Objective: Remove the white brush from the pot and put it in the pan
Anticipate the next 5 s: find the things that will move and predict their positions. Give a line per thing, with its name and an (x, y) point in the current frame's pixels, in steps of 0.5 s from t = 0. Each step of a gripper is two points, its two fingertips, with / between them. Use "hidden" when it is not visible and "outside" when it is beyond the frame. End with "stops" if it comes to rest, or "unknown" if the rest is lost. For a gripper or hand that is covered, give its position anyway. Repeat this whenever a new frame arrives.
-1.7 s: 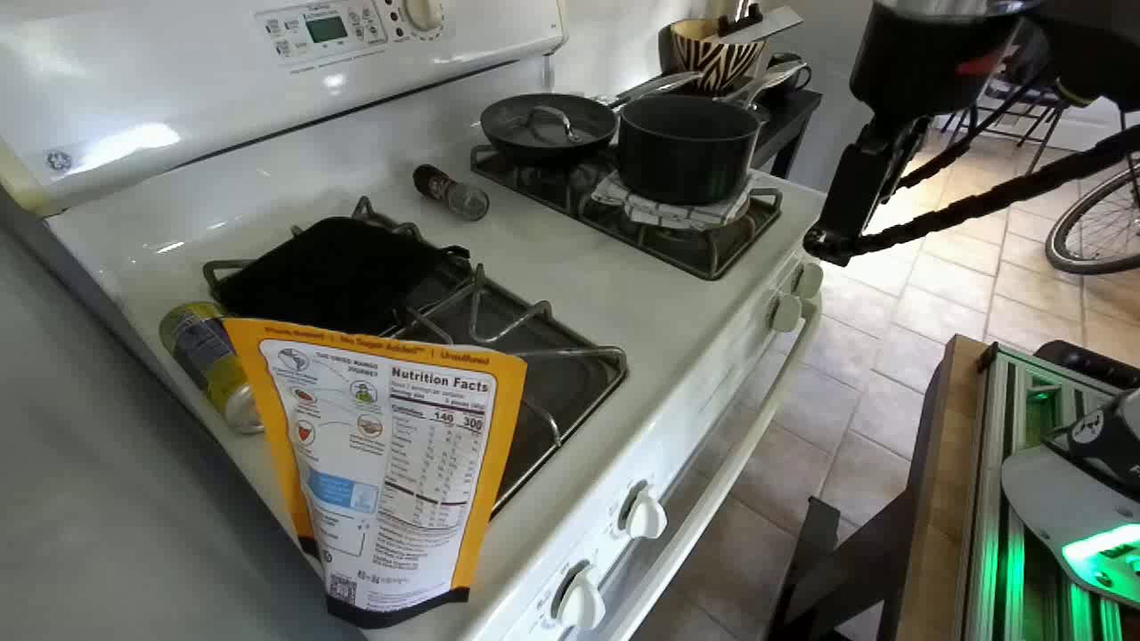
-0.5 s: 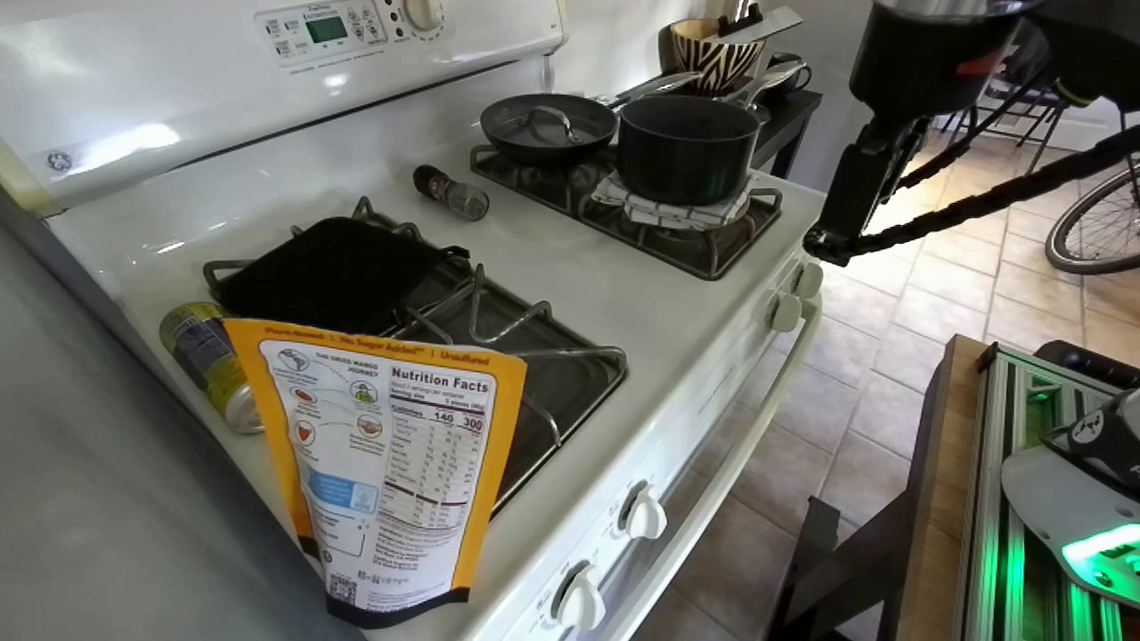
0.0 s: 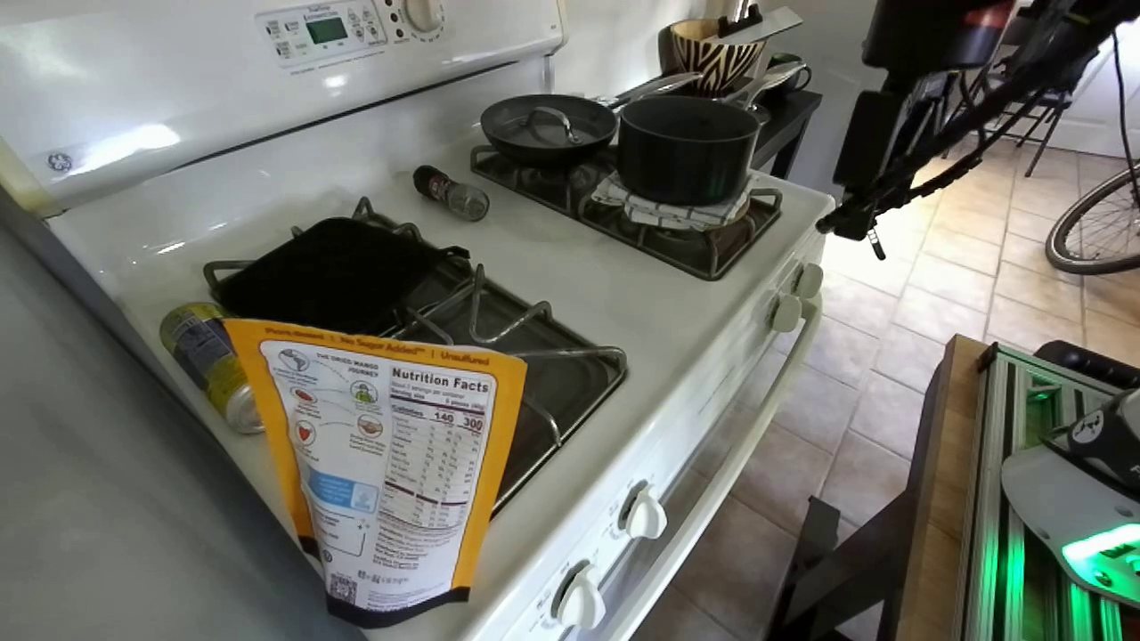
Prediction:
gripper: (886, 206)/(850, 237) (938, 166)/(898, 151) (948, 153)/(908, 131) (938, 146)/(897, 121) (834, 74)/(785, 46) (756, 82)/(704, 78) (738, 78)/(684, 72) (710, 93)/(655, 91) (692, 133)/(659, 135) (692, 150)/(653, 154) (681, 157)/(647, 158)

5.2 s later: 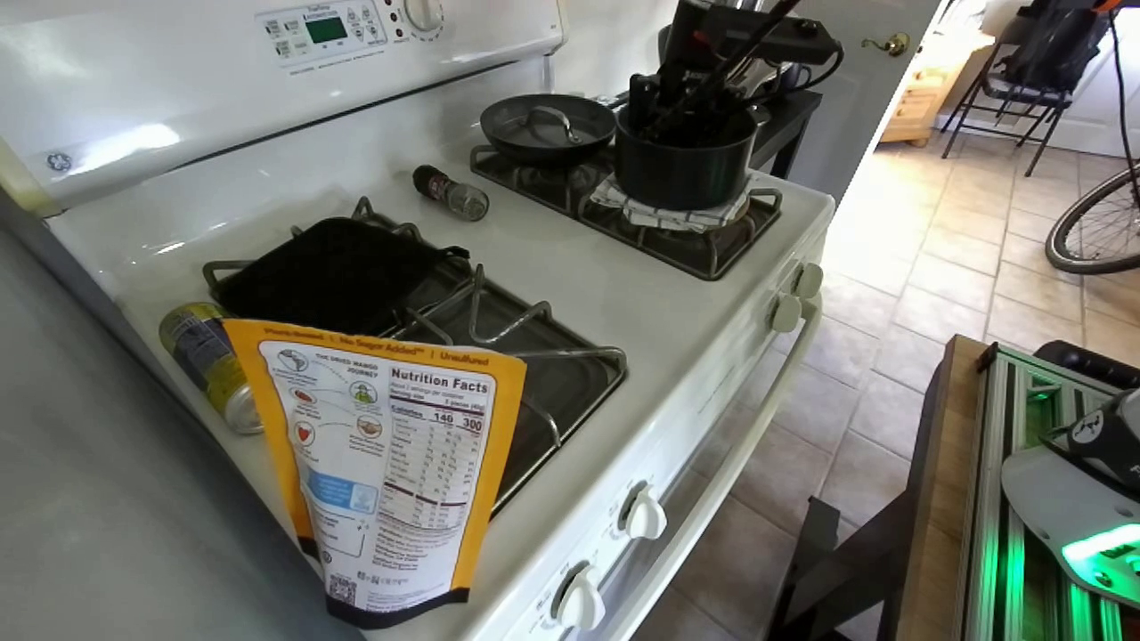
white and green brush: hidden hidden hidden (700, 65) (651, 41) (603, 16) (545, 24) (508, 78) (516, 116) (523, 126) (525, 129)
gripper: (678, 167)/(647, 168) (675, 182)/(657, 183) (700, 138)/(683, 138) (709, 69)/(692, 65) (690, 34)/(673, 29) outside (521, 30)/(506, 32) (500, 88)/(490, 97) (514, 116)/(505, 126) stops

